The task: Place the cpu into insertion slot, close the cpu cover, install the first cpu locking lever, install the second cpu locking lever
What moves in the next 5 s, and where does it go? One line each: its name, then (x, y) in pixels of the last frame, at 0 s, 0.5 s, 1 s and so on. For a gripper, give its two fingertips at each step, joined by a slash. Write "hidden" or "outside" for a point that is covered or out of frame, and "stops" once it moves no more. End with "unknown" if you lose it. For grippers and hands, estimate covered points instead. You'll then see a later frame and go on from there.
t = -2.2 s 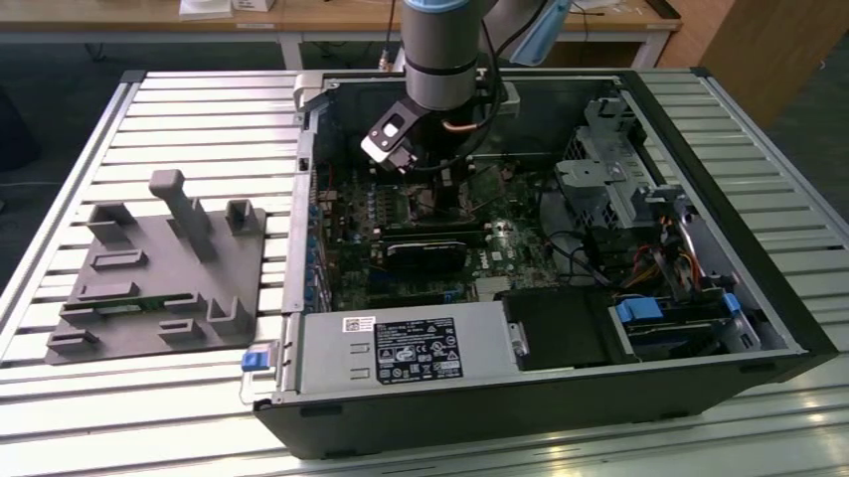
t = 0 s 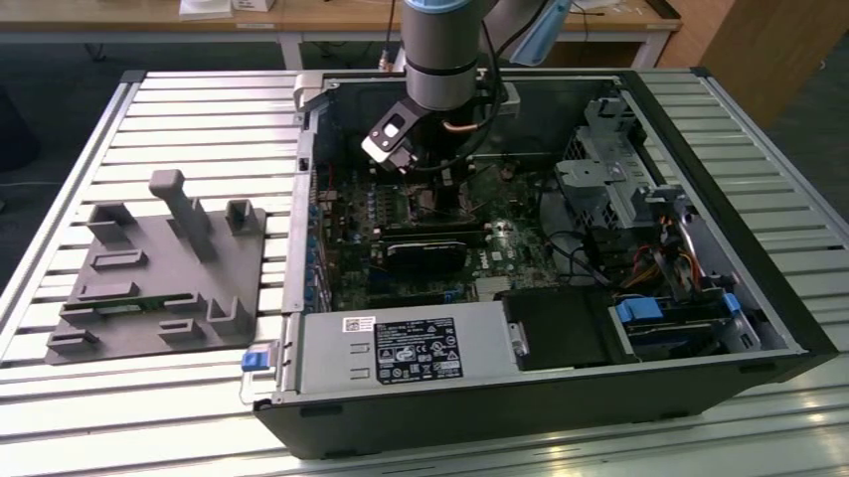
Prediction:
gripper: (441, 223)/(436, 197) (441, 223)/(436, 196) (441, 222)/(436, 196) (441, 223)/(436, 196) (440, 221)/(436, 199) (441, 221)/(436, 198) (441, 222)/(436, 196) (441, 219)/(436, 192) (441, 214)/(437, 191) (440, 210)/(438, 198) (440, 205)/(439, 202)

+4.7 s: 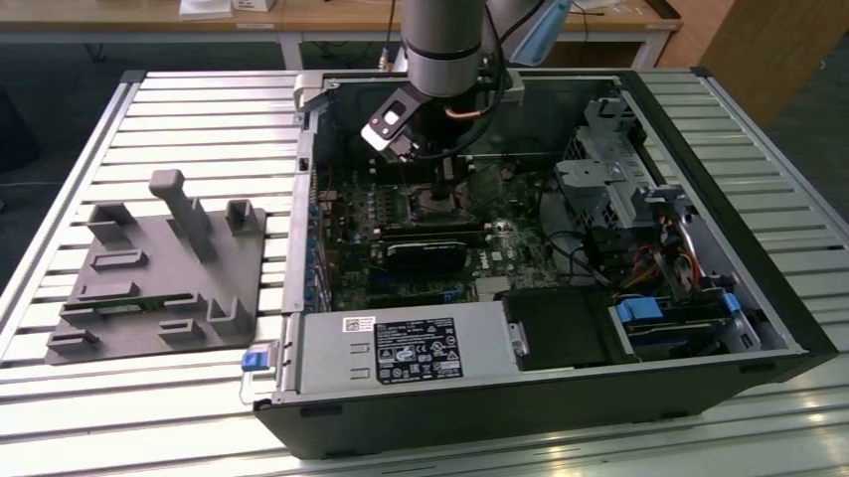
gripper: (440, 207)/(439, 200) (439, 203)/(439, 203) (440, 203)/(439, 202) (440, 202)/(439, 201) (440, 200)/(440, 199) (440, 196)/(440, 195) (441, 190)/(441, 190) (442, 181)/(442, 180) (443, 179)/(443, 178) (446, 181)/(446, 180) (455, 181)/(454, 180)

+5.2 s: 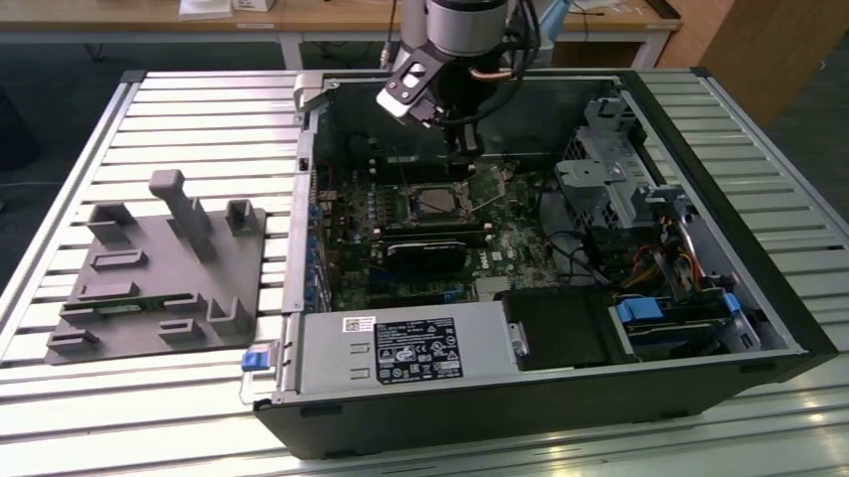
gripper: (455, 181)/(455, 180) (467, 182)/(467, 181) (475, 183)/(474, 182) (484, 182)/(484, 181) (489, 181)/(488, 180) (493, 181)/(492, 180) (499, 181)/(498, 180) (502, 180)/(502, 179) (506, 179)/(506, 179) (511, 179)/(510, 179) (514, 180)/(514, 179)

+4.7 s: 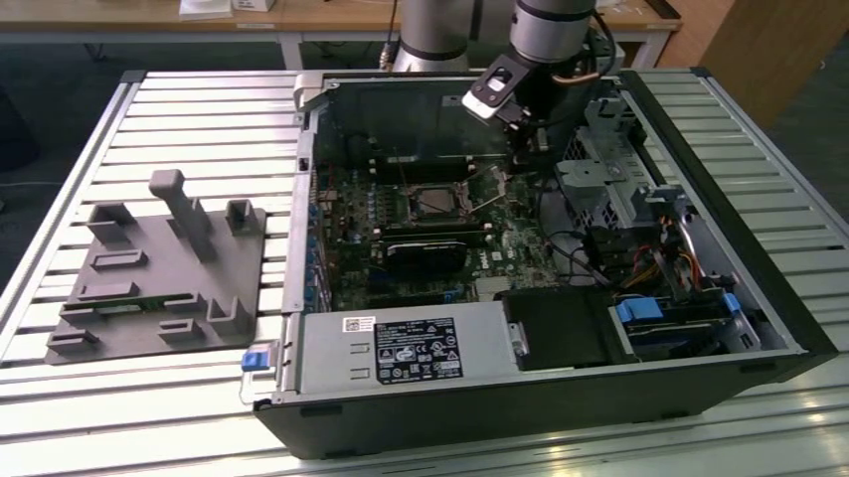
metal cpu socket cover: (486, 189) (486, 189) (485, 189) (484, 188) (482, 187) (480, 186) (475, 184) (471, 183) (466, 183) (459, 185) (447, 193)
gripper: (512, 179)/(512, 179) (514, 180)/(514, 180) (514, 183)/(513, 182) (513, 184)/(512, 184) (508, 185)/(508, 184) (502, 183)/(502, 183) (494, 183)/(494, 182) (486, 183)/(486, 183) (478, 184)/(478, 183) (472, 184)/(472, 184) (469, 185)/(469, 184)

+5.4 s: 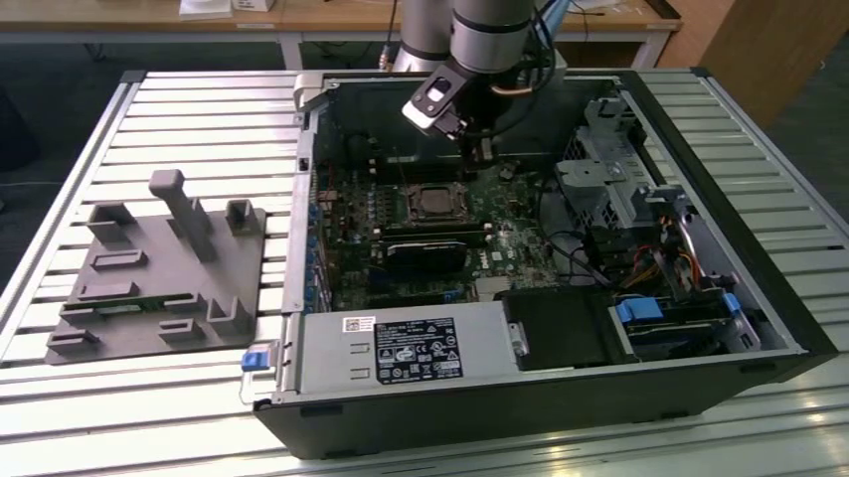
gripper: (467, 187)/(466, 187) (464, 189)/(464, 189) (458, 190)/(458, 189) (451, 190)/(451, 190) (443, 191)/(443, 190) stops

